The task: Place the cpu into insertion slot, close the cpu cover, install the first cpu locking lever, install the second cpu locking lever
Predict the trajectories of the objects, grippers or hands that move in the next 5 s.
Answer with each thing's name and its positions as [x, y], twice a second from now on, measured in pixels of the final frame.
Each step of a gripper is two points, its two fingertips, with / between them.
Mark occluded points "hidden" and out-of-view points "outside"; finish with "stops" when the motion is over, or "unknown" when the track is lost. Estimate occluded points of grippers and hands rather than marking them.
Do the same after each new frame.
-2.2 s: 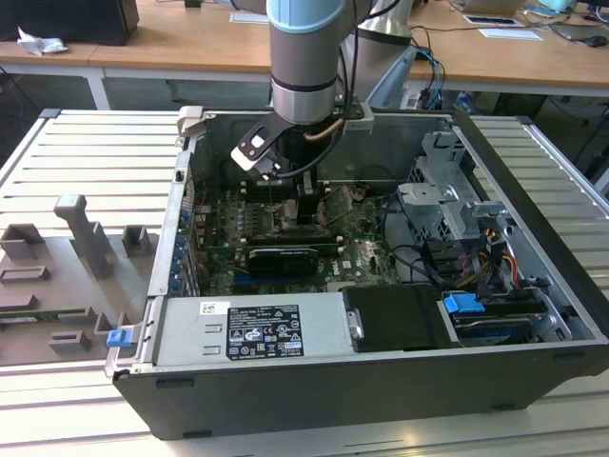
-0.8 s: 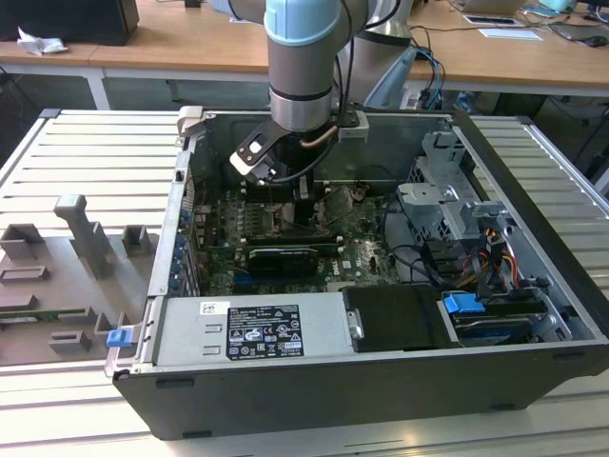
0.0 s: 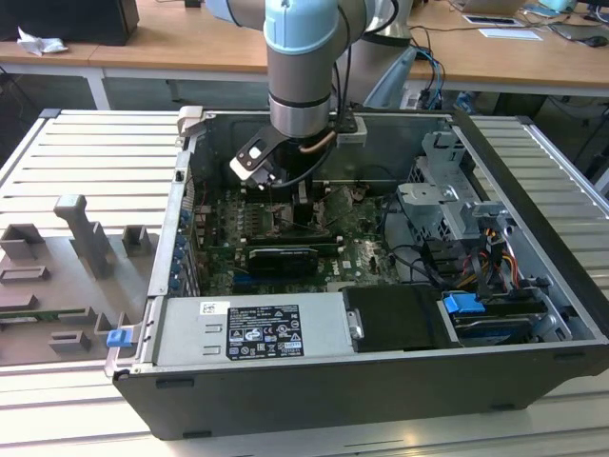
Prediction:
gripper: [301, 232]/[299, 212] [301, 233]/[298, 213] [301, 233]/[298, 213] [301, 234]/[298, 212] [301, 234]/[298, 211] [301, 233]/[298, 210] [301, 229]/[299, 210] [300, 218]/[300, 218] stops

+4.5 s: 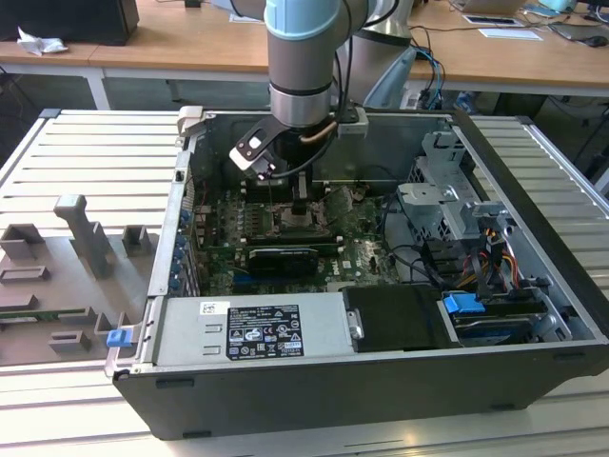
gripper: [300, 216]/[300, 216] [300, 215]/[300, 215] [301, 213]/[301, 212] [304, 205]/[304, 205] [304, 203]/[304, 203] [312, 203]/[312, 203] [313, 196]/[312, 195] [323, 194]/[323, 194] [328, 192]/[328, 191] [337, 191]/[337, 191] [340, 192]/[340, 191]

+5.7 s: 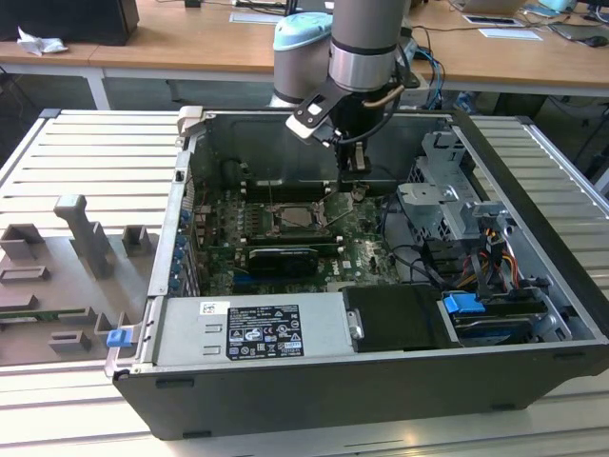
gripper: [346, 194]/[346, 193] [349, 194]/[349, 194] [350, 194]/[350, 194] [353, 195]/[353, 194] [359, 195]/[358, 194] [362, 196]/[362, 195] [364, 199]/[364, 198] [363, 201]/[363, 201] stops

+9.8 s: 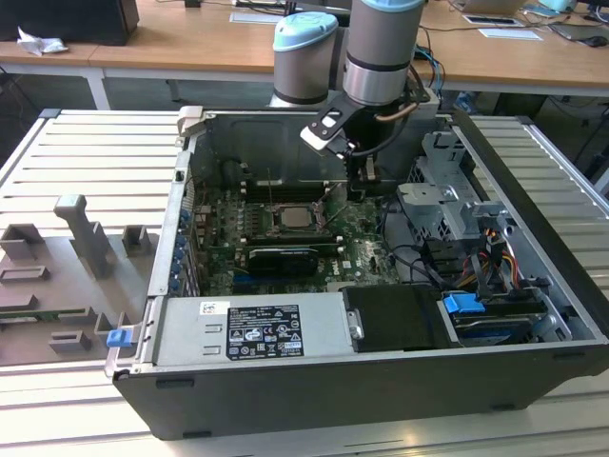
metal CPU socket cover: [331, 203] [327, 202] [323, 201] [321, 201] [319, 201] [308, 209] [298, 216] stops
gripper: [354, 202]/[353, 201] [348, 202]/[348, 201] [342, 202]/[342, 202] [338, 202]/[338, 202] [334, 202]/[334, 202] [330, 202]/[330, 202] [323, 202]/[323, 202] [318, 203]/[318, 202] [314, 205]/[314, 204] stops

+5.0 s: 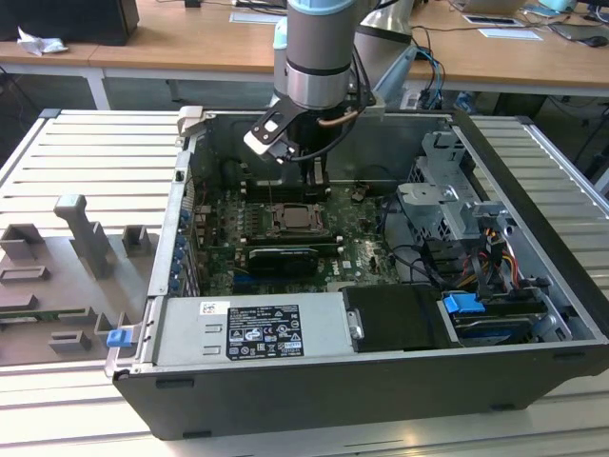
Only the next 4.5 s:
gripper: [310, 206]/[310, 205] [307, 206]/[307, 206] [304, 208]/[304, 208] [301, 210]/[301, 209] [296, 211]/[296, 211] [292, 215]/[292, 215] [289, 217]/[289, 216] stops

